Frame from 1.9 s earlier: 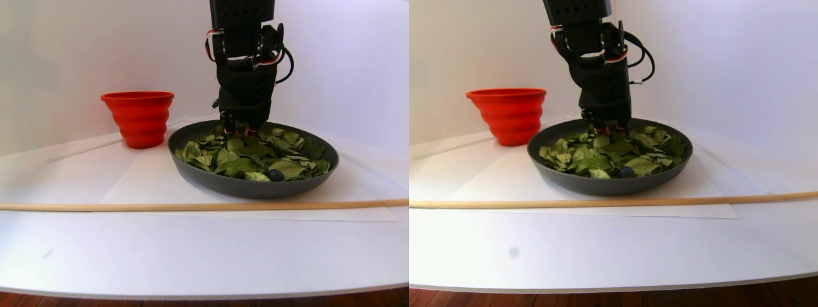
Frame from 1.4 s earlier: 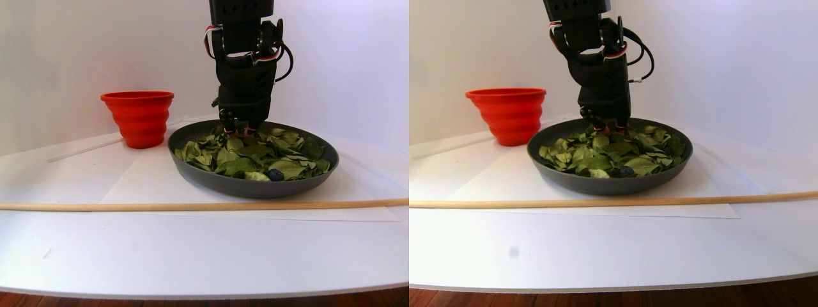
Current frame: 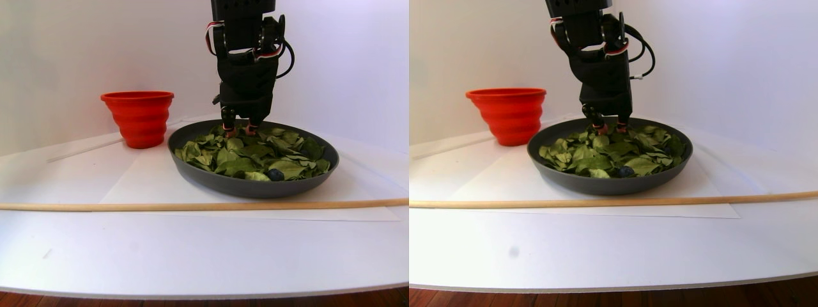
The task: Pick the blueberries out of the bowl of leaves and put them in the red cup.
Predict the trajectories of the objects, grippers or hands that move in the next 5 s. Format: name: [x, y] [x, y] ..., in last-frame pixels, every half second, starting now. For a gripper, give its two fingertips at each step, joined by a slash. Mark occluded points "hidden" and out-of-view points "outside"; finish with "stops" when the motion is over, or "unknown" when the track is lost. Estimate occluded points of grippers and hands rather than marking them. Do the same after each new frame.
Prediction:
blueberry: [239, 134] [239, 134] [239, 134] [239, 134] [239, 134] [239, 134] [239, 134] [239, 131] [234, 124] [229, 116] [223, 109]
gripper: [230, 133]/[249, 132] [231, 136]/[249, 134] [231, 137]/[249, 136] [231, 137]/[248, 136] [233, 137]/[247, 136] [234, 136]/[247, 134] [234, 135]/[247, 134] [233, 133]/[246, 131] [228, 125]/[241, 124] [223, 117]/[235, 116] [217, 110]/[230, 109]

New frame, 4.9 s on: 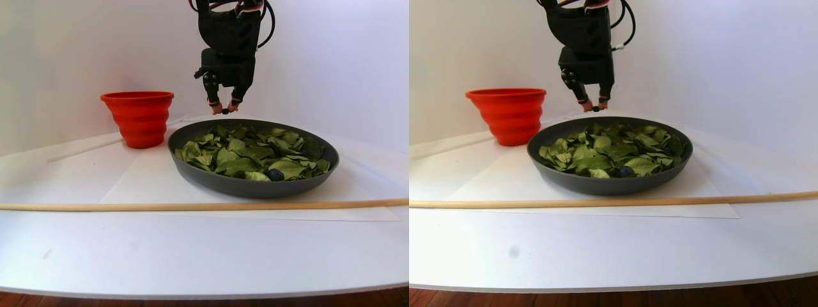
blueberry: [225, 110] [217, 105] [208, 100] [197, 95] [185, 89] [172, 83] [158, 80] [147, 74] [144, 81] hidden hidden
gripper: [219, 111]/[231, 110] [210, 105]/[223, 104] [202, 101]/[214, 99] [191, 96]/[204, 94] [178, 90]/[192, 88] [166, 83]/[180, 82] [151, 79]/[164, 79] [139, 73]/[153, 73] [136, 73]/[154, 73] [144, 79]/[165, 78] [160, 75]/[180, 74]

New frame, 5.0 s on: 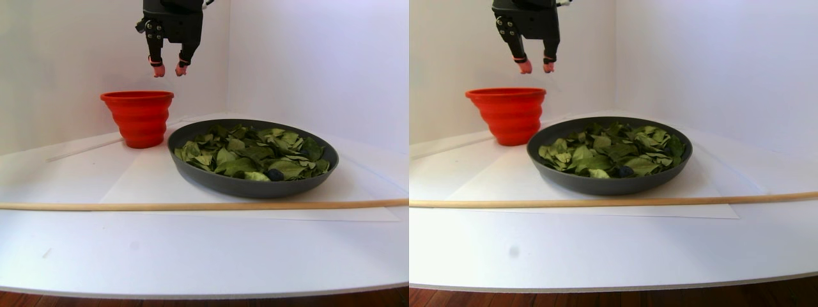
gripper: [160, 75]/[180, 74] [180, 81]/[199, 79] [193, 88]/[212, 84] [204, 100]/[222, 96] [204, 111]/[222, 107] [206, 115]/[224, 113] [206, 118]/[224, 114] [206, 124]/[224, 120] [207, 128]/[225, 126] stops

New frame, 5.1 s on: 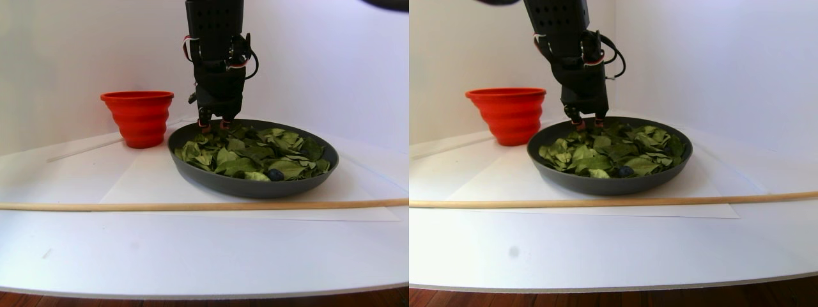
blueberry: [215, 133] [215, 133] [215, 133] [215, 133] [215, 133] [214, 132] [212, 128] [211, 123] [208, 113] [201, 101] [192, 93]
gripper: [207, 132]/[224, 129] [207, 134]/[224, 132] [207, 136]/[222, 133] [208, 136]/[221, 133] [208, 135]/[221, 133] [208, 134]/[221, 132] [206, 130]/[219, 127] [204, 124]/[217, 122] [202, 114]/[215, 112] [195, 101]/[208, 99] [186, 93]/[200, 90]

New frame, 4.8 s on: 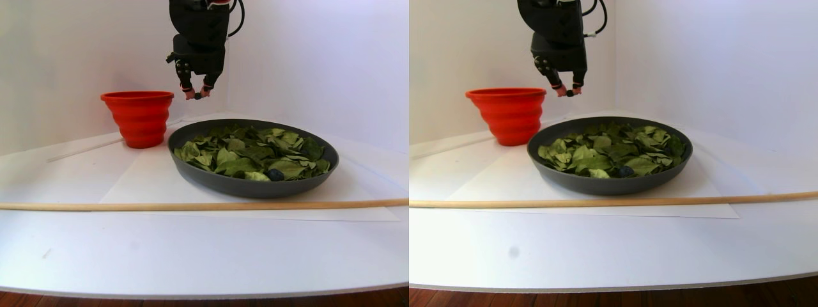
blueberry: [197, 96] [185, 88] [174, 81] [162, 73] [152, 77] [146, 79] hidden hidden hidden hidden hidden
gripper: [190, 96]/[204, 93] [179, 88]/[193, 86] [167, 81]/[181, 79] [156, 73]/[170, 72] [146, 77]/[160, 76] [140, 79]/[157, 79] [153, 81]/[174, 81] [175, 86]/[196, 85] [194, 89]/[214, 87] [215, 87]/[234, 85] [231, 87]/[251, 84]

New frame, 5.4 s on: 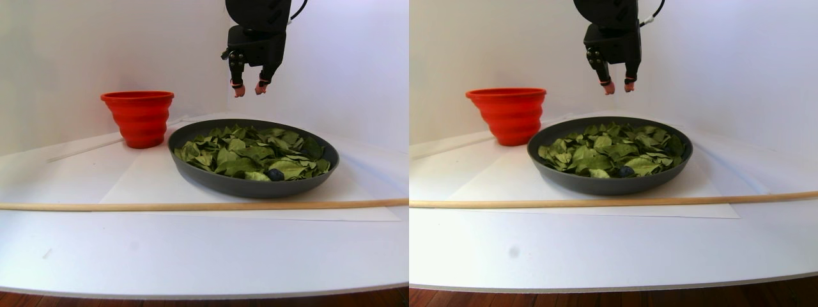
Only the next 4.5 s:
gripper: [240, 95]/[259, 92] [248, 105]/[267, 104] [250, 117]/[269, 115] [250, 122]/[269, 121] [247, 124]/[266, 123] [245, 127]/[265, 127] [244, 131]/[264, 131] stops

